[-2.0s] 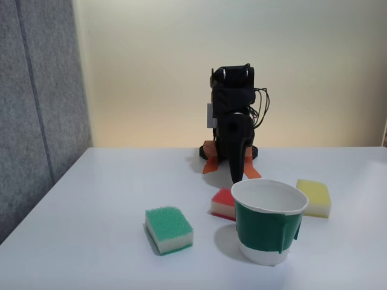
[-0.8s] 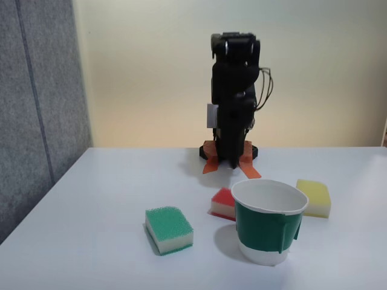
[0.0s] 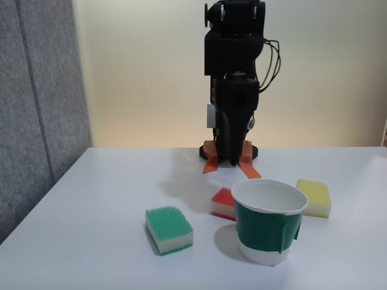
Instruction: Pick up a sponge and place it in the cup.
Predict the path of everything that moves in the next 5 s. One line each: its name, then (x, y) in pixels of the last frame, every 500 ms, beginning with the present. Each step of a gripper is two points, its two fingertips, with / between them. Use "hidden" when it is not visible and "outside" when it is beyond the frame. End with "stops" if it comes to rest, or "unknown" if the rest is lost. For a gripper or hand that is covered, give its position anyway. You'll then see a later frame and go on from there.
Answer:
red and white sponge: (234, 205) (234, 205) (234, 205) (234, 205) (235, 207) (235, 194) (234, 181) (234, 140) (252, 132) (278, 155) (280, 172)
green and white paper cup: (268, 221) (268, 221) (268, 221) (268, 221) (276, 225) stops
black robot gripper: (234, 165)/(235, 161) (237, 186)/(240, 176) (234, 190)/(240, 178) (231, 194)/(239, 180) (228, 211)/(237, 198) (229, 201)/(235, 190) (229, 189)/(234, 180) (229, 148)/(233, 141) (248, 143)/(250, 135) (275, 167)/(274, 157) (277, 177)/(274, 166)

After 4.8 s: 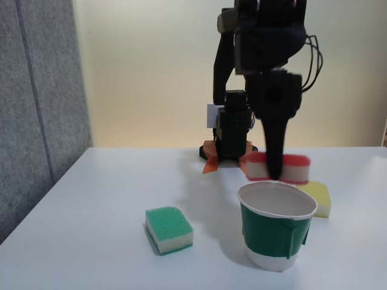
red and white sponge: (278, 168) (284, 179) (280, 190) (276, 202) (274, 209) stops
black robot gripper: (275, 179)/(273, 169) (282, 171)/(275, 161) (266, 155)/(262, 147) (251, 140)/(249, 134) (241, 144)/(240, 140) (245, 169)/(244, 165) (249, 183)/(247, 179) (246, 184)/(245, 180) (242, 185)/(242, 181) stops

